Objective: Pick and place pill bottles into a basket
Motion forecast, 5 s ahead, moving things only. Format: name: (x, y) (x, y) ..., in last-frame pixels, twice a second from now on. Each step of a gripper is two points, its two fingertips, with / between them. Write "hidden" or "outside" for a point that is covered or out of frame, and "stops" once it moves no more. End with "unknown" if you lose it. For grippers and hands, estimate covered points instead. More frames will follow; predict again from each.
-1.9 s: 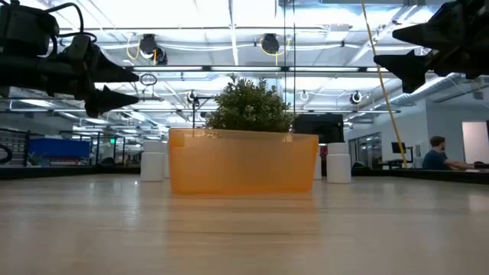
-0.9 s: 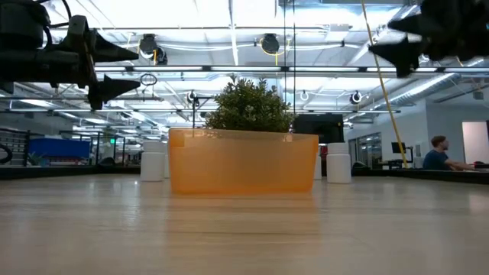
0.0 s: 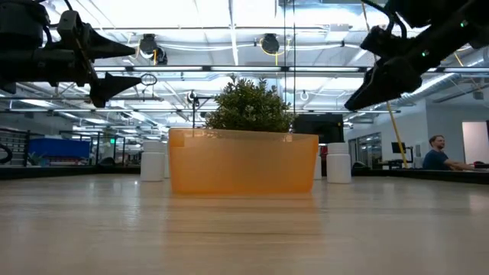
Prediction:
white pill bottle: (338, 163) (338, 163) (338, 163) (338, 163) (337, 153) (314, 108) (268, 76) (229, 77) (238, 105) (264, 130) (272, 141)
robot's right gripper: (349, 109)/(347, 108) (348, 132)/(347, 133) (340, 136)/(338, 139) (335, 148)/(332, 150) (335, 160)/(333, 160) (310, 89)/(307, 95) (265, 65)/(261, 74) (225, 64)/(221, 73) (233, 98)/(228, 104) (264, 121)/(258, 125) (271, 132)/(266, 134)

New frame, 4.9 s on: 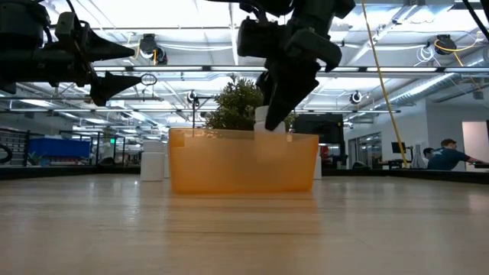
white pill bottle: (270, 137) (279, 157) (284, 161) (289, 160) stops
white pill bottle: (313, 163) (313, 163) (313, 163) (313, 163) (313, 163) (313, 163) (313, 163) (313, 163) (313, 163) (314, 163) (315, 147)
robot's right gripper: (269, 127)/(263, 130) (278, 148)/(272, 149) (282, 154)/(276, 155) (292, 85)/(285, 93) (326, 120)/(324, 120) (317, 115)/(313, 116) (315, 140)/(308, 140) (310, 148)/(304, 147) (315, 153)/(309, 152) (313, 154)/(309, 154) (317, 135)/(314, 135)

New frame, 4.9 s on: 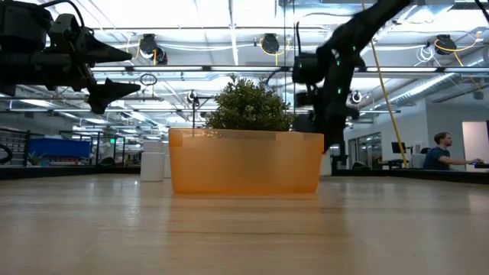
white pill bottle: (322, 159) (290, 105) hidden (202, 58) (227, 63) (234, 45) (261, 120) (268, 140) (272, 151) (275, 155) (277, 156)
robot's right gripper: (321, 151)/(318, 151) (290, 100)/(289, 99) (243, 87)/(244, 87) (209, 55)/(210, 58) (230, 52)/(228, 58) (237, 33)/(234, 44) (263, 104)/(259, 110) (270, 125)/(266, 128) (271, 136)/(268, 139) (274, 140)/(270, 143) (277, 139)/(272, 143)

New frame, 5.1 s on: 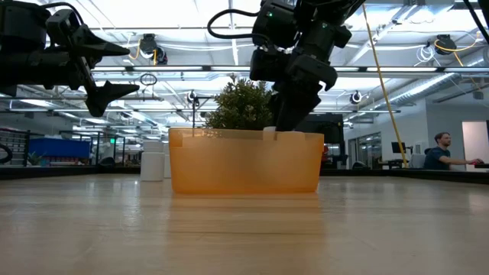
robot's left gripper: (140, 87)/(130, 53) (140, 87)/(130, 53) (139, 87)/(128, 51) (139, 89)/(127, 61) (148, 85)/(139, 67) (177, 96)/(174, 87) (198, 123)/(199, 116) (210, 128)/(213, 122) (213, 136)/(224, 129) (214, 133)/(231, 124) (216, 148)/(236, 142)
robot's right gripper: (277, 139)/(272, 144) (281, 147)/(275, 150) (283, 144)/(275, 149) (270, 93)/(263, 101) (284, 29)/(285, 43) (294, 38)/(294, 51) (303, 36)/(297, 49) stops

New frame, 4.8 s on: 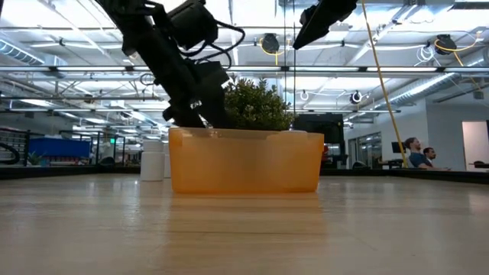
white pill bottle: hidden hidden hidden hidden hidden (244, 110) (255, 134) (254, 158) stops
robot's left gripper: (213, 139)/(231, 133) (217, 149)/(237, 143) (221, 148)/(232, 145) (219, 123)/(227, 120) (229, 66)/(237, 57) (245, 93)/(254, 85) (255, 113)/(265, 106) (258, 135)/(268, 130) (254, 132)/(269, 122) (205, 84)/(211, 81) (158, 119)/(166, 119)

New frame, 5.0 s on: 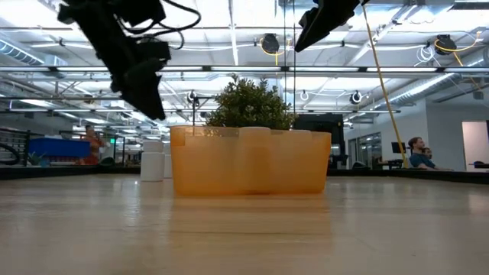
white pill bottle: (153, 161) (153, 161) (153, 161) (153, 161) (153, 160) (154, 153) (189, 71) (213, 89) (225, 129) (228, 148) (227, 155)
robot's left gripper: (158, 119)/(166, 119) (153, 129)/(159, 131) (156, 137)/(162, 136) (154, 145)/(160, 145) (159, 152)/(164, 153) (164, 144)/(168, 143) (195, 68)/(200, 59) (218, 80)/(225, 71) (232, 122)/(240, 117) (241, 126)/(250, 122) (247, 133)/(256, 129)

